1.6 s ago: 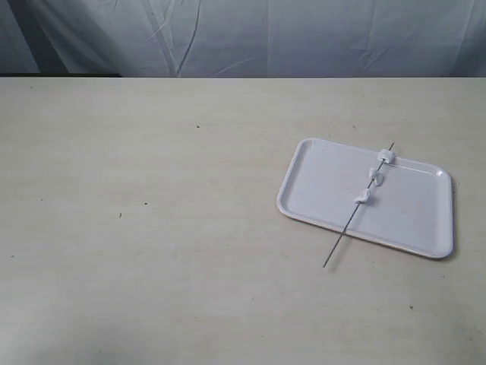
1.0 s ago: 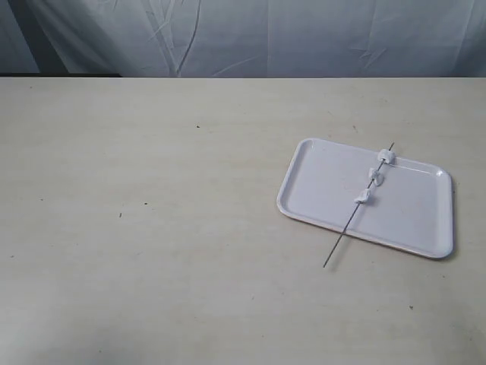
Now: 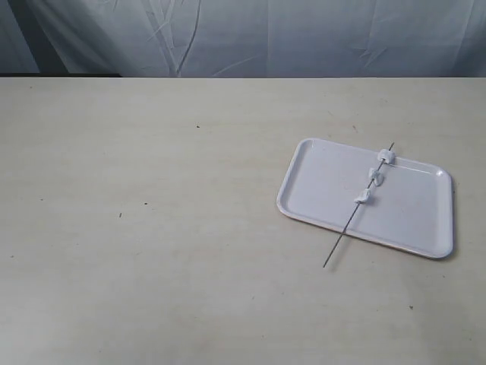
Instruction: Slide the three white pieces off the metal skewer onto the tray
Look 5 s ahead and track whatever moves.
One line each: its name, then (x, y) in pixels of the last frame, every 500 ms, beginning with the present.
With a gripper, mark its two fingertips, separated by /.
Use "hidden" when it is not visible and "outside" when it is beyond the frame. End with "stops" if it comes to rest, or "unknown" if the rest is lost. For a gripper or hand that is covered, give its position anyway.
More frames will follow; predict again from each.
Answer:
metal skewer: (358, 205) (358, 205) (358, 205) (358, 205) (358, 205) (358, 205) (358, 205) (358, 204) (358, 204) (384, 217) (369, 183)
white piece: (386, 156) (386, 156) (386, 156) (386, 156) (386, 156) (386, 156) (386, 156) (386, 156) (390, 157) (439, 182) (423, 145)
white piece: (375, 176) (375, 176) (375, 176) (375, 176) (375, 176) (375, 176) (375, 176) (376, 177) (377, 177) (415, 198) (400, 163)
white piece: (363, 196) (363, 196) (363, 196) (363, 196) (363, 196) (363, 196) (363, 196) (363, 196) (364, 197) (390, 214) (375, 179)
robot's left gripper: outside outside (30, 68)/(38, 73) (302, 194)/(311, 200) (309, 225)/(334, 239) (340, 238)/(368, 252) (332, 237)/(358, 251) (332, 242)/(354, 256) (336, 243)/(341, 246) (339, 251)/(340, 252) (319, 220)/(320, 220)
robot's right gripper: outside outside outside outside (476, 146)/(477, 146) (469, 144)/(470, 144) (469, 151)/(470, 151) (459, 151)/(460, 151) (452, 156)/(452, 156) (441, 141)/(441, 141) (454, 128)/(455, 128)

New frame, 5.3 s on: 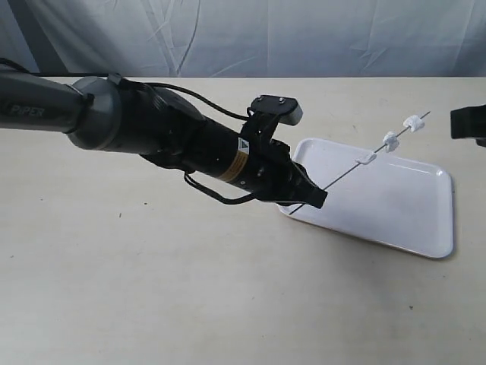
metal skewer: (360, 163) (341, 154) (325, 142) (316, 138) (313, 146) (312, 156) (310, 165) (308, 174) (308, 174) (311, 177) (309, 167)
white piece: (414, 123) (398, 114) (385, 102) (375, 105) (371, 127) (368, 148) (364, 166) (359, 185) (360, 186) (362, 188) (361, 180)
white piece: (391, 141) (374, 132) (360, 120) (351, 119) (347, 134) (345, 151) (341, 166) (338, 181) (339, 182) (340, 184) (341, 176)
white piece: (367, 157) (349, 148) (334, 136) (325, 133) (323, 142) (322, 154) (321, 165) (319, 176) (320, 177) (321, 179) (321, 170)
robot's left gripper: (320, 199)/(321, 199) (311, 194)/(313, 194) (279, 168)/(280, 168) (269, 167)/(270, 168) (268, 163)/(269, 163) (268, 163)/(269, 164) (268, 163)/(269, 164) (269, 162)/(270, 162) (269, 163)/(270, 163) (271, 164)/(272, 164) (270, 152)/(272, 152)
robot's right gripper: (480, 132)/outside (431, 155)/(484, 170) (403, 115)/(438, 140) (393, 89)/(414, 126) (360, 125)/(400, 130) (358, 125)/(399, 128) (355, 98)/(391, 108) (382, 87)/(405, 120) (393, 81)/(410, 121) (393, 97)/(408, 139) (349, 137)/(359, 178)

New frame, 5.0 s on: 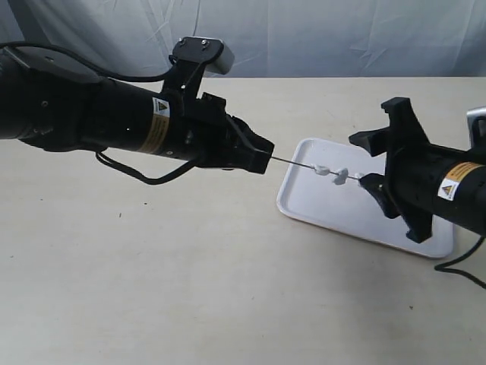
metal skewer: (309, 167) (295, 157) (298, 154) (310, 157) (309, 154) (309, 151) (305, 162) (322, 160) (324, 160) (323, 162) (321, 163)
white piece: (361, 180) (347, 173) (350, 171) (361, 176) (362, 164) (364, 154) (364, 116) (371, 88) (368, 79) (361, 74) (355, 68)
white piece: (341, 176) (327, 167) (330, 166) (340, 168) (341, 160) (342, 154) (338, 137) (347, 123) (347, 118) (343, 115) (339, 113)
white piece: (321, 170) (309, 160) (312, 159) (321, 160) (321, 156) (322, 151) (314, 155) (326, 152) (327, 153) (325, 155) (322, 157)
robot's left gripper: (270, 152)/(272, 152) (263, 141)/(264, 142) (265, 135)/(266, 135) (271, 136)/(272, 137) (269, 137)/(270, 137) (266, 141)/(267, 142) (264, 143)/(271, 147) (269, 171)/(294, 190) (278, 209)/(297, 226) (300, 228)/(318, 245) (295, 216)/(315, 234)
robot's right gripper: (349, 137)/(359, 178) (328, 144)/(334, 183) (325, 150)/(327, 188) (331, 139)/(328, 177) (322, 142)/(321, 165) (320, 148)/(320, 153) (319, 132)/(320, 134) (317, 128)/(318, 129) (330, 128)/(331, 128) (320, 130)/(321, 130) (314, 126)/(315, 127)

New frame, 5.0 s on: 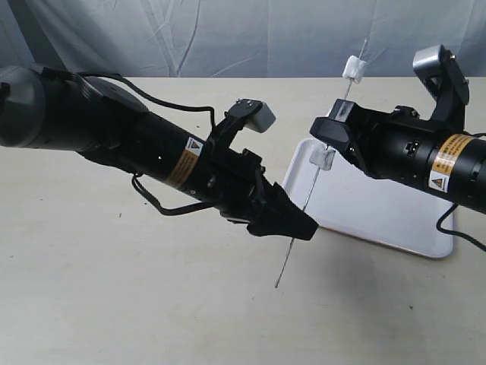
metal skewer: (321, 163) (321, 155) (316, 151) (310, 147) (306, 151) (300, 166) (299, 176) (300, 178) (302, 180) (303, 179) (308, 172)
white piece: (355, 68) (362, 67) (358, 64) (352, 59) (352, 57) (349, 69) (346, 79) (348, 81) (350, 83) (350, 81) (357, 75)
white piece: (339, 113) (341, 113) (336, 110) (328, 106) (325, 107) (323, 118) (322, 127) (324, 129) (326, 131) (326, 129) (331, 123)
white piece: (322, 157) (319, 156) (313, 153) (308, 149) (305, 151) (301, 163) (300, 171) (302, 173) (303, 176) (304, 174) (308, 167)
robot's left gripper: (295, 216)/(315, 234) (304, 221)/(304, 222) (304, 221)/(304, 221) (303, 221)/(303, 221) (291, 221)/(291, 221) (285, 238)/(285, 238) (283, 242)/(284, 242) (288, 249)/(288, 249) (288, 249)/(288, 249) (289, 248)/(289, 248) (293, 241)/(293, 241)
robot's right gripper: (314, 126)/(315, 127) (314, 127)/(315, 127) (305, 117)/(324, 132) (335, 101)/(361, 124) (372, 59)/(395, 89) (361, 63)/(382, 88) (356, 78)/(378, 102) (346, 68)/(366, 89) (352, 75)/(360, 83) (357, 72)/(358, 74) (367, 64)/(368, 66)

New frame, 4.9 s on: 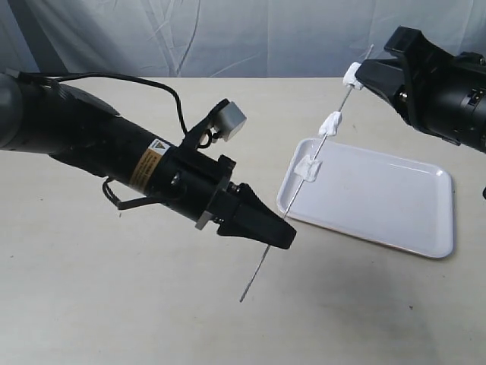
metal skewer: (307, 173) (311, 168) (310, 177) (308, 180) (292, 166) (294, 167) (300, 170) (302, 173) (306, 176) (311, 171) (313, 177)
white piece: (355, 76) (362, 72) (367, 83) (365, 85) (346, 72) (347, 72) (353, 75) (355, 77) (359, 79) (372, 72) (392, 58)
white piece: (330, 124) (335, 120) (336, 131) (335, 133) (317, 120) (318, 121) (324, 125) (326, 126) (331, 128) (339, 125) (343, 131)
white piece: (308, 168) (312, 162) (310, 174) (309, 177) (293, 163) (295, 163) (300, 167) (302, 170) (307, 172) (314, 166) (315, 172)
robot's left gripper: (292, 242)/(292, 243) (295, 236)/(295, 237) (289, 247)/(290, 247) (289, 248)/(289, 248) (273, 229)/(273, 229) (277, 234)/(277, 234) (281, 237)/(281, 237) (285, 243)/(285, 243) (288, 246)/(288, 247) (294, 236)/(294, 236) (290, 246)/(290, 247)
robot's right gripper: (364, 66)/(365, 68) (374, 60)/(375, 61) (371, 55)/(379, 66) (354, 67)/(363, 78) (368, 59)/(377, 70) (367, 59)/(380, 75) (360, 67)/(374, 83) (362, 73)/(367, 80) (366, 78)/(367, 79) (383, 66)/(384, 67) (400, 53)/(401, 54)

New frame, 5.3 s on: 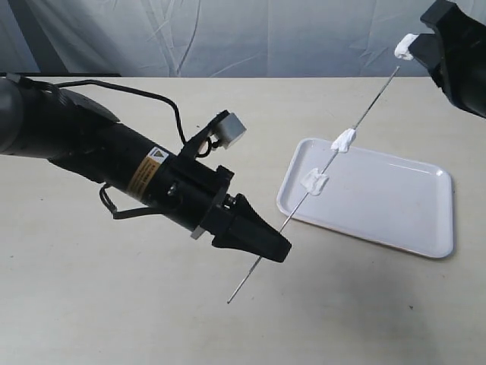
metal skewer: (314, 185) (305, 179) (284, 165) (283, 166) (294, 170) (318, 186) (331, 193) (334, 191) (339, 183) (340, 184) (333, 206)
white piece: (407, 47) (401, 118) (386, 171) (378, 206) stops
white piece: (344, 141) (333, 137) (306, 125) (305, 126) (316, 129) (342, 145) (356, 153) (359, 149) (365, 139) (379, 121) (411, 90)
white piece: (314, 181) (307, 176) (286, 160) (285, 161) (296, 165) (319, 182) (332, 191) (335, 187) (342, 178) (344, 178) (336, 199)
robot's left gripper: (287, 253)/(287, 253) (285, 246)/(285, 247) (268, 223)/(269, 223) (268, 222)/(269, 223) (270, 221)/(271, 221) (306, 256)/(306, 257) (309, 259)/(309, 259) (312, 259)/(313, 259) (316, 256)/(316, 256) (313, 267)/(314, 267) (296, 290)/(296, 291)
robot's right gripper: (419, 44)/(420, 45) (403, 128)/(404, 129) (389, 171)/(390, 172) (379, 194)/(388, 199) (394, 152)/(408, 161) (350, 147)/(371, 160) (351, 142)/(372, 155) (358, 143)/(366, 148) (361, 132)/(363, 133) (403, 110)/(404, 111) (439, 76)/(440, 77)

